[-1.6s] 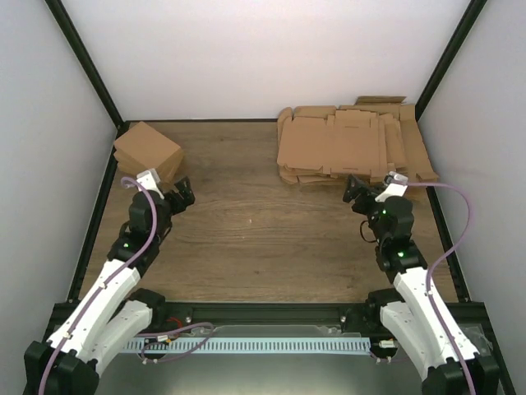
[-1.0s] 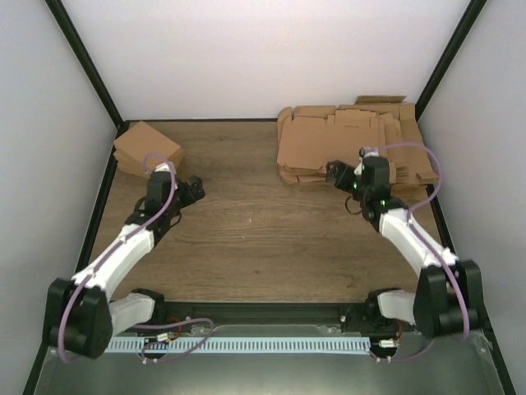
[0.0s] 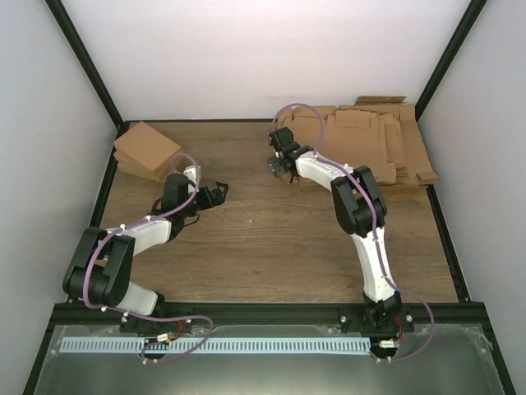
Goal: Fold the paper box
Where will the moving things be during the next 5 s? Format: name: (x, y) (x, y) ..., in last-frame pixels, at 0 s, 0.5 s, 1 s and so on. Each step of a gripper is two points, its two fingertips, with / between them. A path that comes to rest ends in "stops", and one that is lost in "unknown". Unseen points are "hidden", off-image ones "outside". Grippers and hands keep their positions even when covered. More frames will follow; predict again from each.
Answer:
flat brown cardboard box blank: (333, 145) (334, 144) (335, 144) (335, 142) (335, 136) (287, 175) (275, 193) (275, 193) (275, 193) (267, 195) (260, 197)
robot's left gripper: (206, 191)/(227, 185) (206, 191)/(227, 185) (206, 191)/(227, 186) (205, 192)/(227, 186) (205, 191)/(226, 185) (203, 190)/(225, 184) (199, 189)/(221, 183) (208, 206)/(228, 199) (215, 220)/(233, 210) (210, 220)/(230, 210) (196, 211)/(220, 203)
robot's right gripper: (276, 165)/(294, 155) (277, 164)/(288, 156) (277, 165)/(289, 156) (286, 158)/(287, 157) (292, 135)/(293, 135) (248, 188)/(250, 187) (245, 217)/(266, 206) (293, 195)/(316, 198) (314, 184)/(339, 191) (301, 202)/(320, 208) (301, 214)/(322, 219)

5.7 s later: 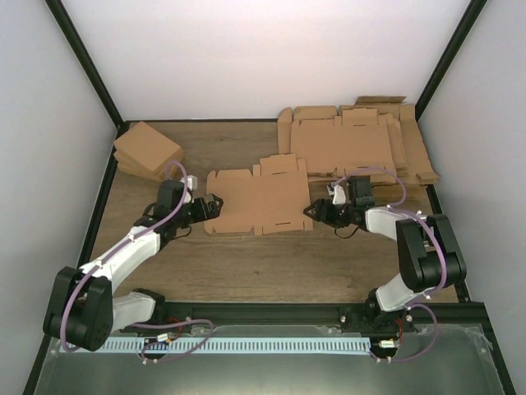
robot's left gripper: (199, 207)/(222, 201) (201, 209)/(224, 203) (200, 218)/(224, 212) (202, 220)/(225, 214) (193, 209)/(217, 203) (194, 212)/(218, 206) (197, 215)/(220, 209) (199, 220)/(223, 213) (203, 216)/(226, 210) (194, 204)/(218, 198) (187, 215)/(207, 204)
robot's right gripper: (304, 212)/(316, 216) (299, 205)/(311, 208) (300, 205)/(309, 207) (301, 207)/(303, 208) (306, 200)/(307, 200) (308, 206)/(310, 206) (306, 211)/(313, 212) (306, 206)/(314, 208) (308, 207)/(310, 207) (304, 197)/(305, 196) (302, 201)/(302, 201)

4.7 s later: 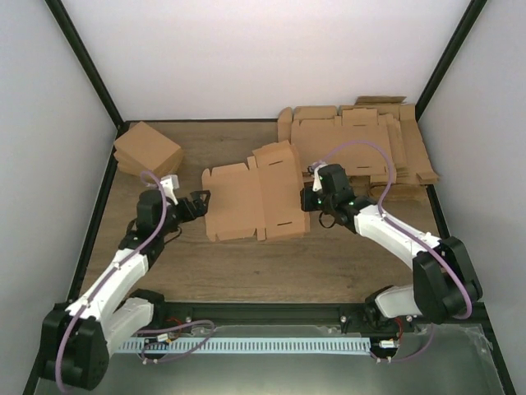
flat brown cardboard box blank: (256, 197) (258, 213) (258, 213) (257, 207) (255, 202) (253, 196) (250, 205) (244, 214) (242, 215) (241, 215) (239, 240)
robot's left gripper: (188, 199)/(209, 193) (194, 220)/(211, 210) (209, 221)/(215, 216) (227, 230)/(229, 229) (192, 225)/(214, 215) (176, 197)/(201, 185) (168, 186)/(190, 172) (170, 180)/(192, 168) (170, 179)/(193, 169) (169, 178)/(192, 168) (177, 178)/(200, 169)
robot's right gripper: (301, 193)/(302, 193) (303, 206)/(303, 206) (301, 204)/(302, 204) (293, 185)/(294, 184) (283, 173)/(284, 172) (281, 168)/(282, 168) (272, 175)/(273, 175) (265, 178)/(265, 178) (262, 178)/(262, 178) (260, 179)/(261, 177) (255, 191)/(264, 174)

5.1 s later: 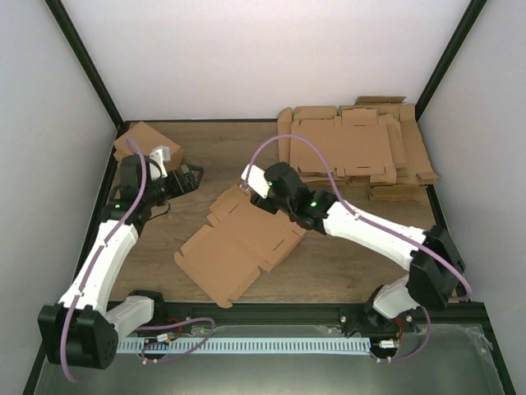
flat brown cardboard box blank: (238, 244) (238, 244) (238, 244) (238, 244) (238, 244) (237, 248) (240, 235) (240, 223) (239, 222) (240, 227) (240, 231)
robot's left gripper: (180, 178)/(202, 170) (206, 186)/(229, 182) (202, 191)/(226, 186) (201, 188)/(226, 184) (200, 188)/(225, 184) (199, 186)/(224, 182) (194, 164)/(221, 161) (180, 147)/(210, 145) (175, 144)/(207, 143) (178, 146)/(208, 145) (179, 146)/(210, 145)
robot's right gripper: (254, 190)/(266, 172) (279, 205)/(305, 202) (294, 240)/(313, 250) (283, 248)/(299, 258) (285, 253)/(292, 257) (290, 241)/(290, 241) (286, 214)/(286, 214) (291, 198)/(292, 197) (289, 205)/(289, 204) stops

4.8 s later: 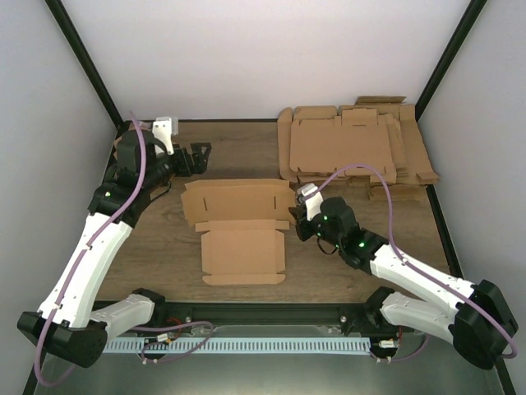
flat brown cardboard box blank: (241, 230) (237, 235) (233, 240) (235, 238) (239, 243) (243, 247) (249, 249) (253, 250) (256, 251) (260, 250) (262, 249)
robot's left gripper: (179, 146)/(210, 145) (182, 147)/(212, 146) (190, 155)/(214, 152) (215, 183)/(236, 184) (229, 202)/(248, 206) (231, 203)/(250, 212) (234, 206)/(246, 214) (233, 208)/(243, 216) (238, 213)/(238, 213) stops
robot's right gripper: (290, 209)/(290, 208) (288, 212)/(289, 211) (280, 213)/(280, 213) (277, 206)/(278, 206) (275, 209)/(275, 209) (275, 210)/(275, 209) (276, 210)/(276, 210) (278, 209)/(278, 209) (277, 210)/(277, 209) (279, 210)/(284, 207) (277, 207)/(290, 198)

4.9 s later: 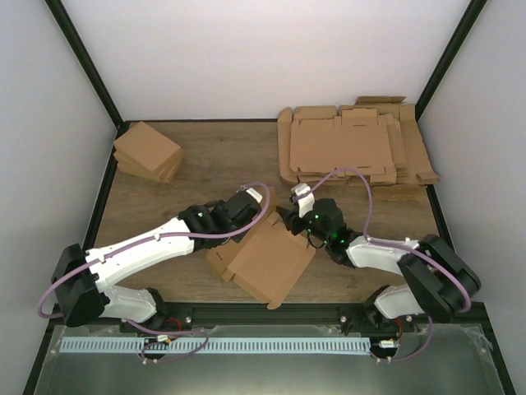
robot's right gripper: (278, 207)/(290, 199) (275, 199)/(275, 199) (273, 193)/(273, 193) (274, 189)/(274, 189) (272, 185)/(272, 185) (268, 182)/(268, 182) (267, 176)/(267, 176) (266, 180)/(266, 180) (268, 192)/(268, 191) (271, 192)/(271, 192) (272, 191)/(272, 191)

